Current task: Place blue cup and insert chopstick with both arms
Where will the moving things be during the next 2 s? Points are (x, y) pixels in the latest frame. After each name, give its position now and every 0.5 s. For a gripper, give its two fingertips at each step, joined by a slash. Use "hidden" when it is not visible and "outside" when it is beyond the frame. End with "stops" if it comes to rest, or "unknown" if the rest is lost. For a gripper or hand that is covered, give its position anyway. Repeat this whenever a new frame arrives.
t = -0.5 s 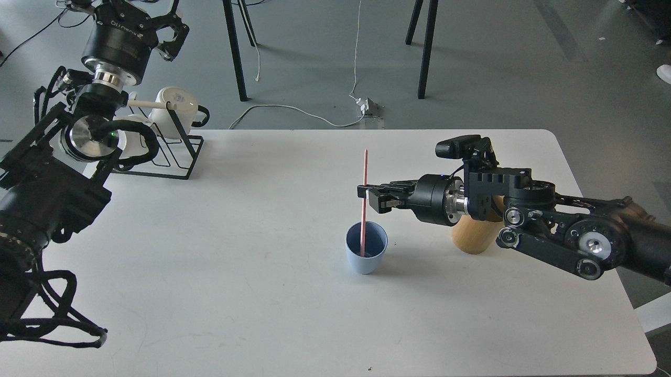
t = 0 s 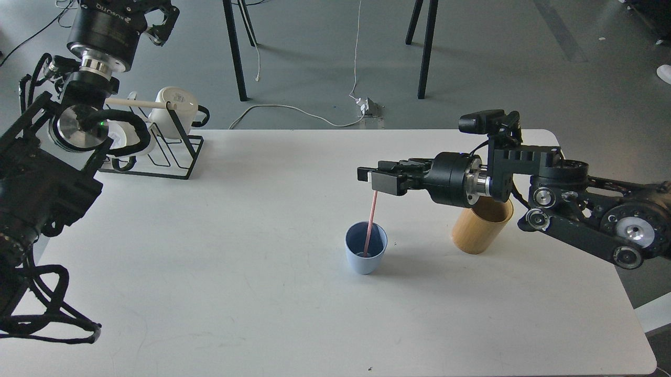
robot's right gripper: (356, 175)/(386, 165) (355, 176)/(384, 166) (369, 102)/(399, 101) outside/(453, 7) outside

